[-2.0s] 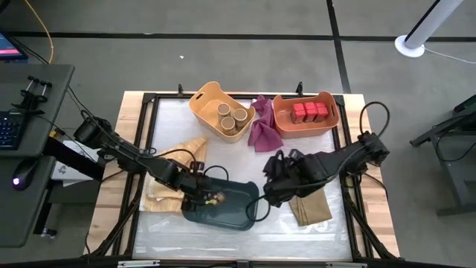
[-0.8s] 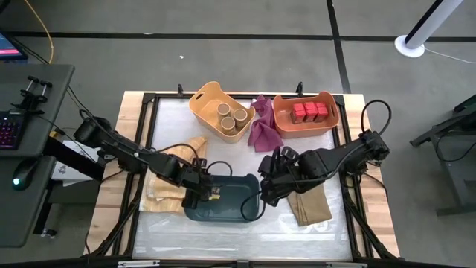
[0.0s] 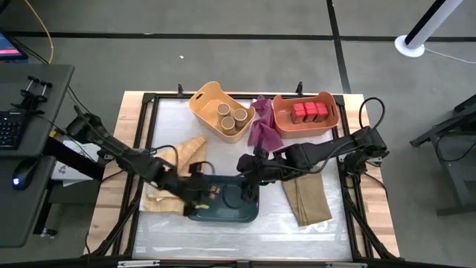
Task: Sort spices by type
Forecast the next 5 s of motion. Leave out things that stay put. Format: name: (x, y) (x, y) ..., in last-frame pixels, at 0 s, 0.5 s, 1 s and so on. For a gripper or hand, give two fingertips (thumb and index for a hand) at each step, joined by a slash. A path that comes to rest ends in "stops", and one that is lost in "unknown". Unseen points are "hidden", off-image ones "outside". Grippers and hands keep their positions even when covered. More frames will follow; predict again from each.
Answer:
robot's left gripper: (210, 192)/(210, 194) (215, 188)/(215, 188) (213, 189)/(213, 189) (223, 192)/(223, 192) (223, 192)/(223, 192) (217, 188)/(217, 188) (216, 190)/(216, 190) (220, 192)/(220, 192) (232, 197)/(232, 197) (212, 193)/(212, 193) (226, 197)/(226, 197)
robot's right gripper: (237, 184)/(241, 172) (255, 193)/(256, 188) (262, 194)/(262, 194) stops

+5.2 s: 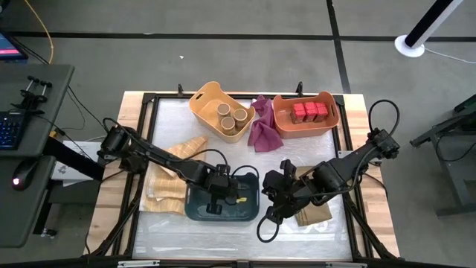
dark teal plastic bin: (222, 197) (222, 197) (222, 197) (223, 195) (224, 194) (224, 193) (224, 193) (224, 191) stops
robot's left gripper: (228, 194)/(228, 194) (237, 186)/(234, 196) (238, 179)/(235, 195) (236, 181)/(235, 197) (236, 181)/(235, 192) (236, 184)/(236, 184) (234, 185)/(233, 190) (231, 175)/(230, 191) (228, 172)/(228, 188) (227, 177)/(227, 187) (229, 173)/(229, 181)

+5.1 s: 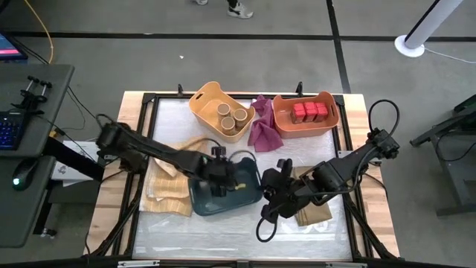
robot's left gripper: (229, 168)/(229, 176) (220, 156)/(220, 165) (216, 151)/(217, 160) (219, 148)/(221, 156) (226, 147)/(227, 156) (225, 144)/(227, 159) (193, 142)/(197, 157) (180, 156)/(187, 170) (174, 184)/(179, 192) (187, 187)/(187, 187) (201, 181)/(201, 181)
robot's right gripper: (257, 189)/(257, 189) (244, 160)/(245, 159) (225, 164)/(237, 157) (215, 160)/(227, 153) (212, 156)/(224, 151) (216, 155)/(223, 152) (233, 168)/(240, 162) (215, 189)/(219, 182) (217, 187)/(218, 178) (222, 184)/(222, 174) (228, 187)/(228, 177)

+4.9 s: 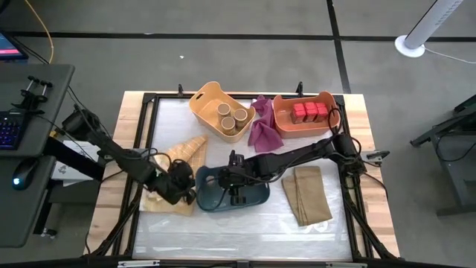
dark teal plastic bin: (232, 185) (243, 184) stops
small spice jar with gray lid: (210, 181) (222, 177) hidden hidden hidden (224, 179) stops
robot's left gripper: (198, 183)/(198, 183) (208, 178)/(208, 178) (209, 180)/(209, 180) (209, 180)/(209, 180) (202, 179)/(202, 179) (198, 160)/(198, 160) (199, 138)/(199, 138) (187, 142)/(187, 142) stops
robot's right gripper: (227, 187)/(227, 178) (237, 185)/(237, 176) (236, 187)/(237, 178) (236, 188)/(236, 175) (241, 185)/(241, 171) (259, 171)/(260, 164) (292, 181)/(292, 181) (291, 179)/(291, 179) (286, 182)/(286, 182) (280, 147)/(280, 147) (289, 151)/(289, 151)

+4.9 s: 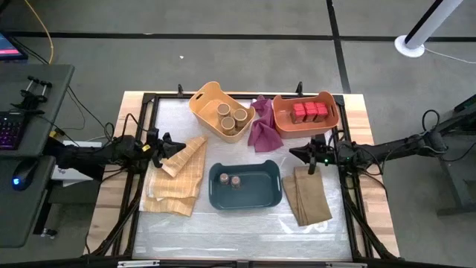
robot's right gripper: (289, 150)/(289, 150) (291, 155)/(291, 155) (298, 152)/(298, 152) (300, 147)/(300, 147) stops

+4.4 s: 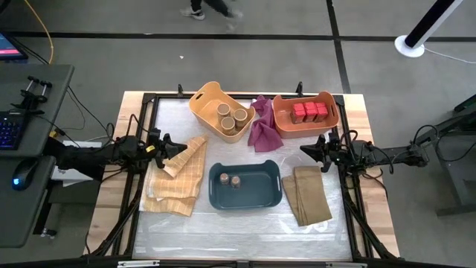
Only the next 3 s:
human hand: outside outside (13, 194)/(31, 191) (16, 173)/(38, 170) (10, 171)/(25, 163) (8, 177)/(22, 159) (8, 178)/(21, 161)

